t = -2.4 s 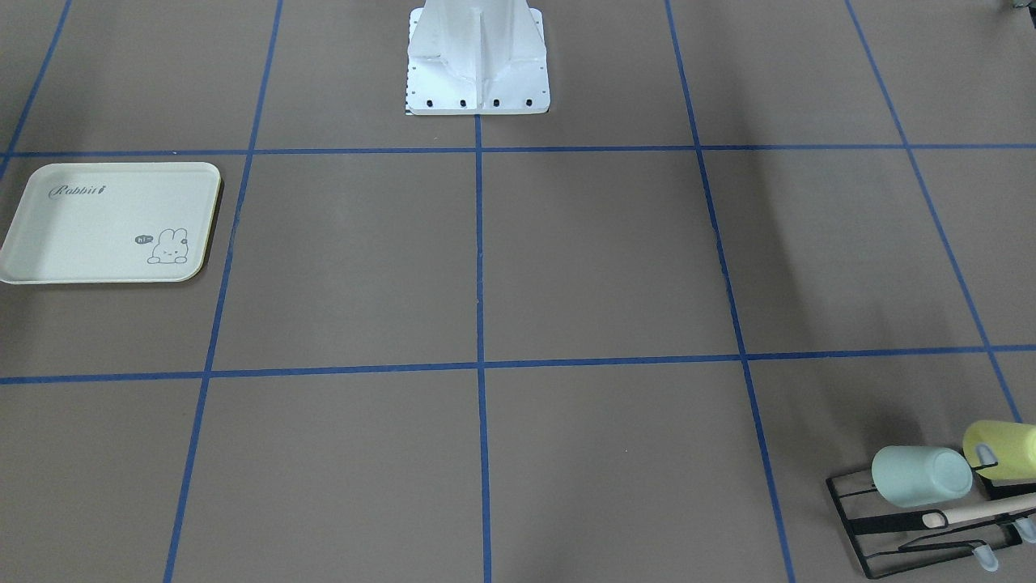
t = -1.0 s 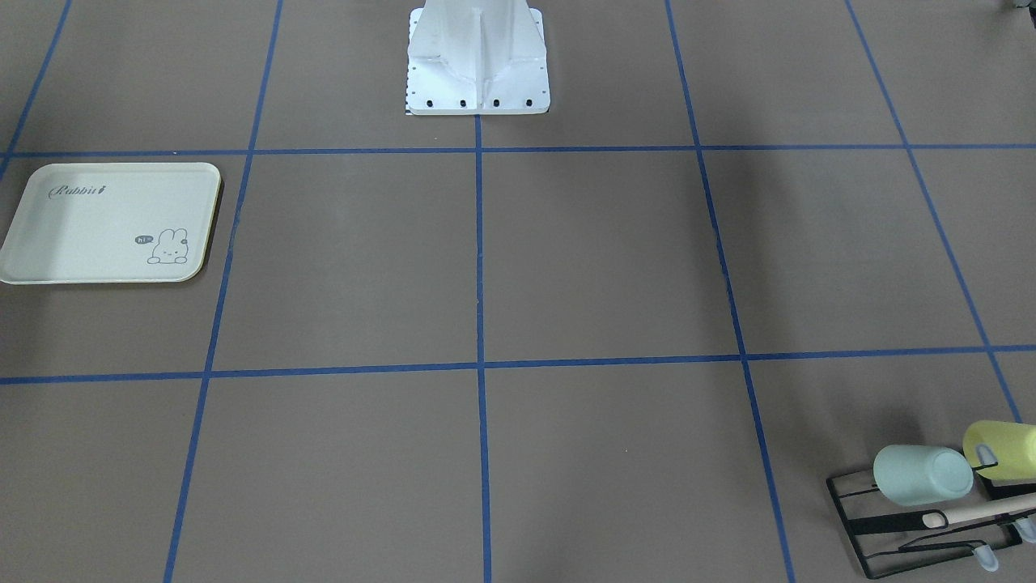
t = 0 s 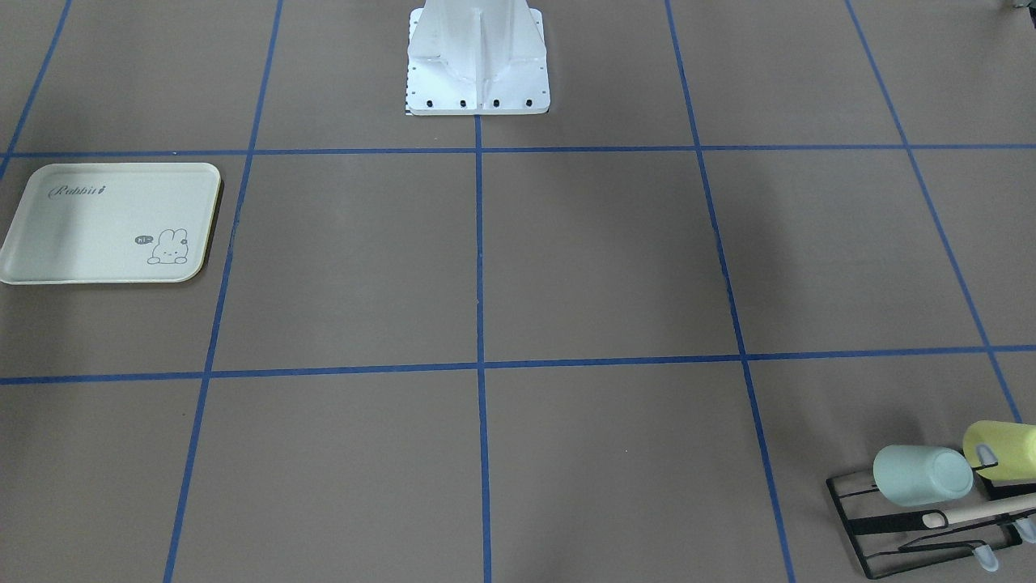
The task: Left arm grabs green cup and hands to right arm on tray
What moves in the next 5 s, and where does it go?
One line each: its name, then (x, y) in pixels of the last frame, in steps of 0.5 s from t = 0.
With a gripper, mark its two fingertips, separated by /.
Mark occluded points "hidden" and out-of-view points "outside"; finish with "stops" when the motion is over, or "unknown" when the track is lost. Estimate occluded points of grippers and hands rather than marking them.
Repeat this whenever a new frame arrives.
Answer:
robot's left gripper: outside outside/(996, 392) (1002, 442)/(929, 443) (988, 465)/(915, 467) (979, 469)/(906, 470) (972, 469)/(901, 470) (967, 470)/(896, 469) (966, 468)/(895, 468) (965, 468)/(895, 468) stops

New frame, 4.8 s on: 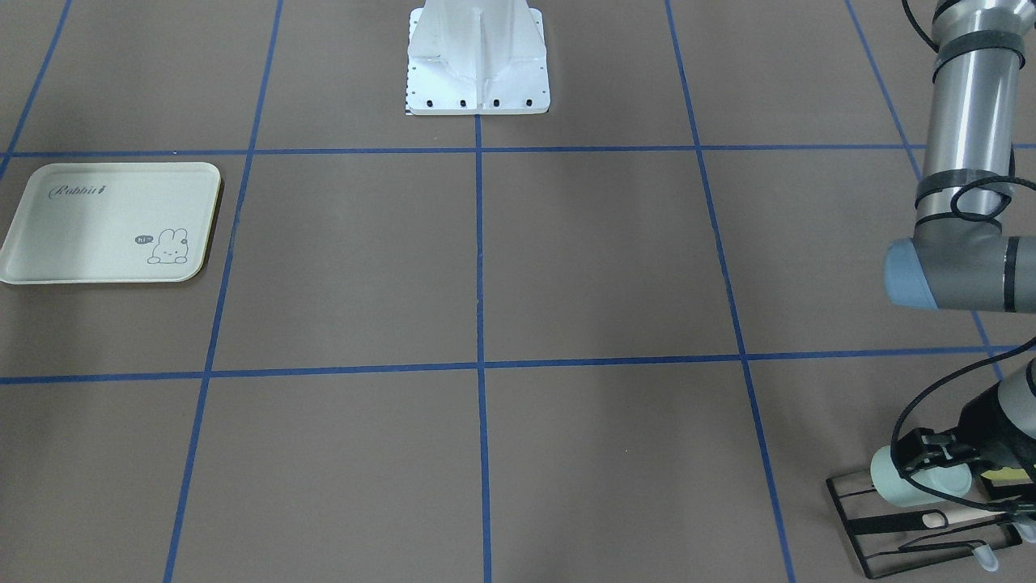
pale green cup: (918, 475) (918, 475) (918, 475) (919, 475) (922, 474) (934, 470) (946, 466) (972, 441) (965, 416) (940, 393) (836, 366)
robot's left gripper: (957, 468)/(899, 468) (957, 468)/(899, 467) (956, 468)/(900, 468) (955, 469)/(902, 468) (956, 469)/(906, 469) (962, 471)/(911, 470) (982, 462)/(931, 460) (1025, 436)/(974, 434) (1025, 392)/(974, 392) (982, 374)/(937, 380) (875, 362)/(841, 370)

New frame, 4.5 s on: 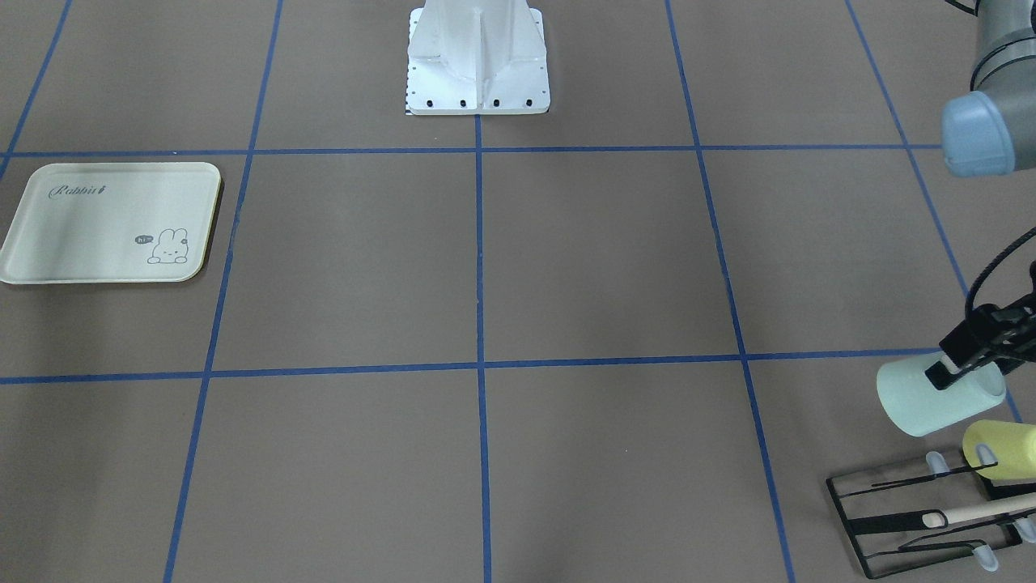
pale green cup: (939, 392) (833, 365) (728, 337) (661, 275) (597, 210) (542, 148) (510, 122) (477, 95) (466, 87) stops
robot's left gripper: (979, 374)/(935, 380) (873, 362)/(839, 370) (759, 319)/(737, 326) (685, 264)/(671, 268) (618, 193)/(607, 192) (572, 139)/(559, 137) (534, 110)/(524, 106) (504, 88)/(489, 81) (499, 85)/(477, 79) (497, 87)/(473, 82) (496, 90)/(471, 85)
robot's right gripper: outside outside (41, 301)/outside (94, 266)/(55, 290) (141, 202)/(119, 242) (240, 133)/(233, 190) (331, 73)/(340, 136) (352, 33)/(381, 95) (340, 28)/(377, 88) (355, 34)/(392, 93) (382, 30)/(417, 90)

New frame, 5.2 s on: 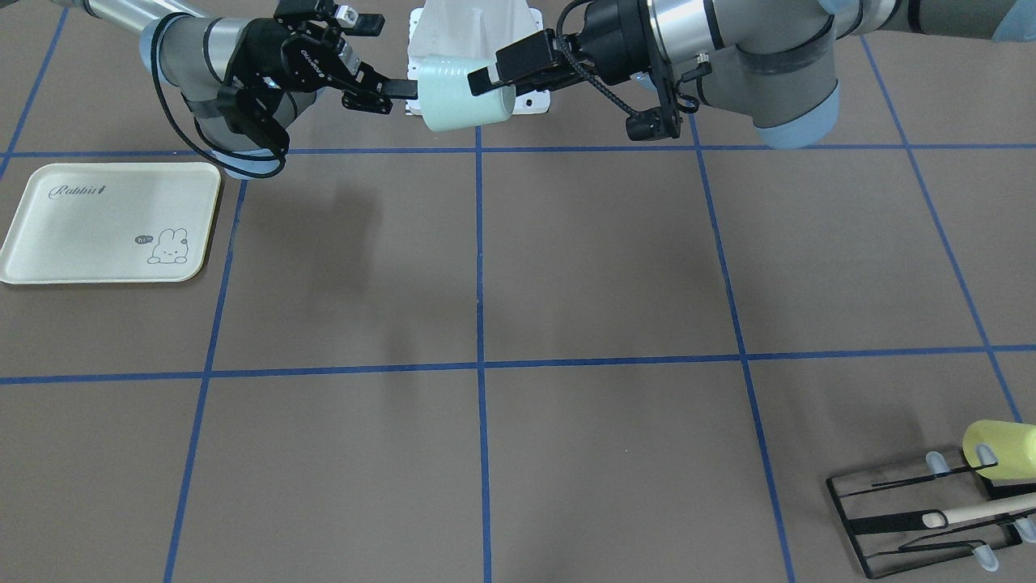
pale green cup: (465, 92) (463, 78) (461, 76) (458, 76) (457, 75) (458, 70) (459, 69) (459, 71) (458, 74) (456, 78) (438, 117)
robot's left gripper: (499, 90)/(473, 84) (499, 77)/(471, 69) (495, 78)/(468, 71) (493, 77)/(465, 71) (493, 74)/(465, 66) (493, 67)/(465, 58) (495, 67)/(467, 58) (495, 68)/(468, 60) (497, 65)/(466, 55) (505, 62)/(466, 48) (510, 68)/(472, 51)
robot's right gripper: (383, 28)/(419, 88) (391, 31)/(424, 91) (406, 27)/(438, 90) (423, 25)/(452, 86) (436, 34)/(457, 81) (436, 39)/(456, 81) (442, 44)/(457, 76) (448, 50)/(457, 70) (450, 56)/(453, 61) (449, 56)/(451, 59) (432, 86)/(434, 88)

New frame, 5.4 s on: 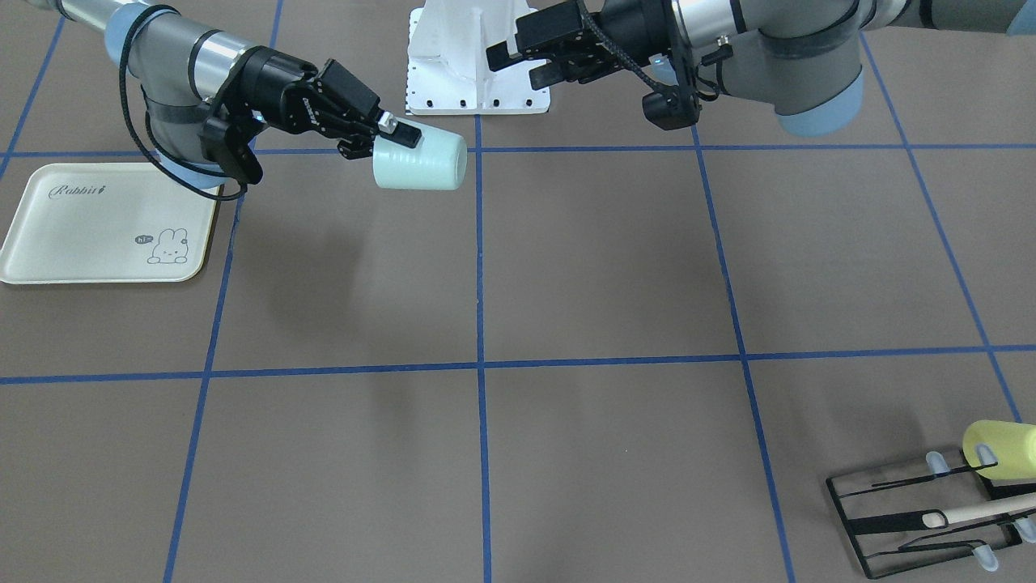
pale green cup: (419, 157) (332, 234) (233, 272) (132, 305) (36, 333) (53, 278) (69, 227) (82, 227) (96, 228) (107, 231) (115, 235)
robot's left gripper: (530, 80)/(492, 60) (599, 129)/(564, 96) (721, 209)/(679, 171) (948, 282)/(883, 245) outside/(996, 252) outside/(1031, 226) outside stops
robot's right gripper: (418, 142)/(418, 144) (345, 224)/(344, 226) (253, 288)/(251, 289) (139, 324)/(137, 325) (53, 326)/(50, 327) (58, 283)/(55, 284) (107, 221)/(103, 222) (130, 219)/(127, 219) (135, 226)/(131, 226) (142, 224)/(122, 227) (158, 214)/(91, 225)

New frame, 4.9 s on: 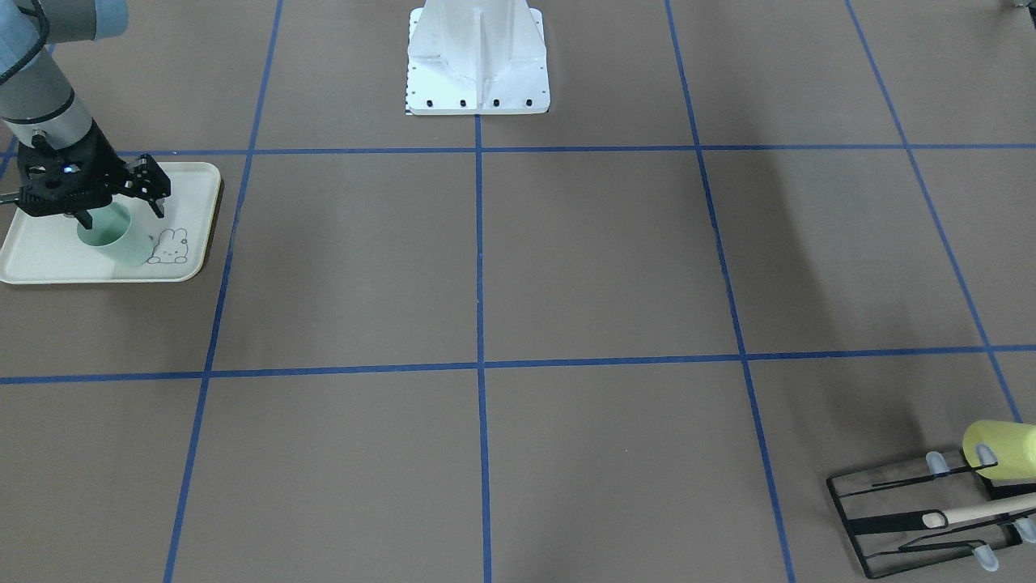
robot's right gripper: (160, 214)/(95, 225) (107, 221)/(35, 234) outside outside outside outside outside outside stops

